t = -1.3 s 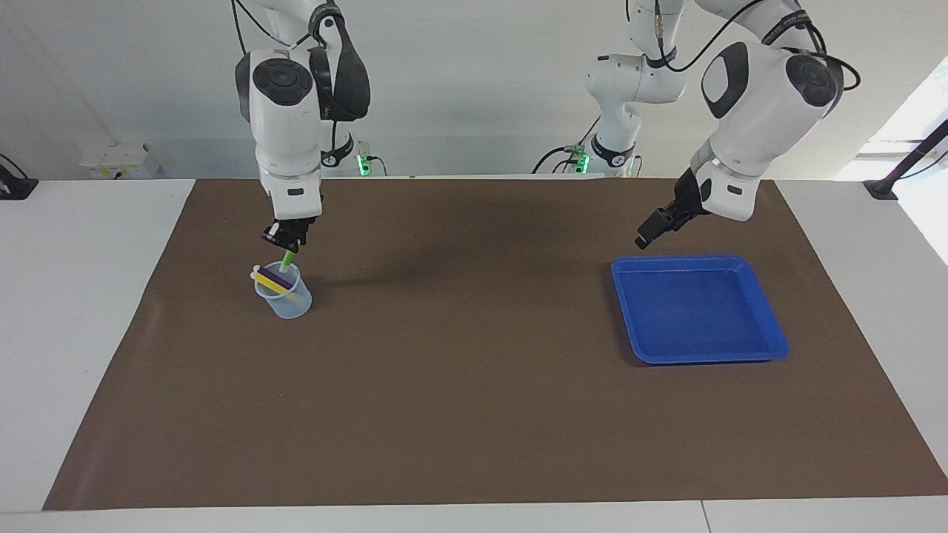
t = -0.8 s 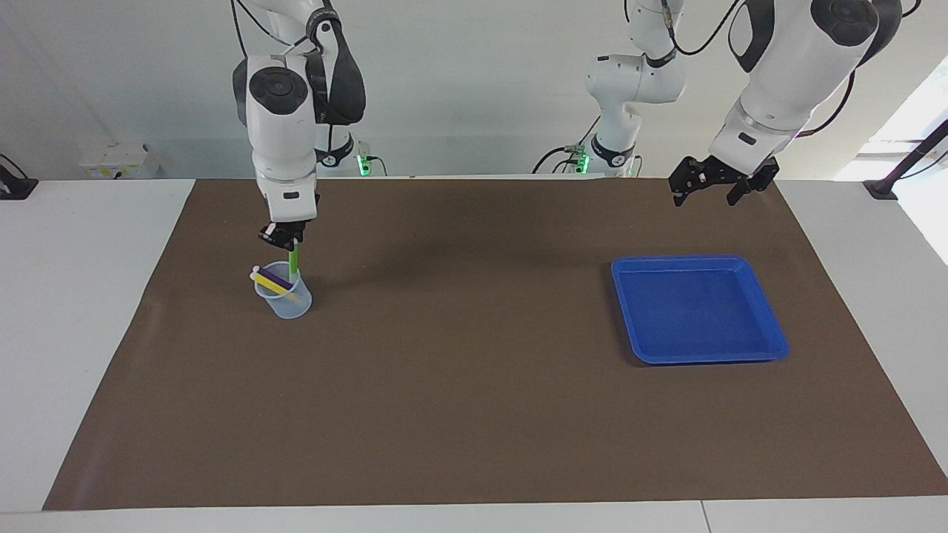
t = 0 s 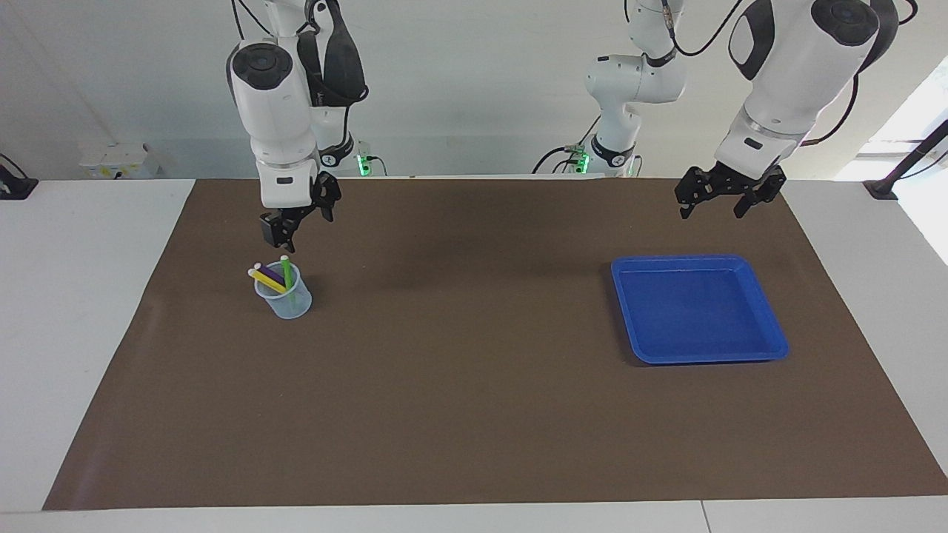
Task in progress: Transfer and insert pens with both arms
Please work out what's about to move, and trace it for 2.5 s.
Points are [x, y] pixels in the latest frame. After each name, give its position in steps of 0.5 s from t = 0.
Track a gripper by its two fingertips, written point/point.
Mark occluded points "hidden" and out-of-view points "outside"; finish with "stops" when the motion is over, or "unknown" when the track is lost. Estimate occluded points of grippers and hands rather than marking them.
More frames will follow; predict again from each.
robot's right gripper: [291, 249]/[326, 221] [278, 219]/[325, 201] [230, 200]/[283, 190] [218, 203]/[270, 195] [218, 205]/[271, 197] [209, 201]/[263, 194]

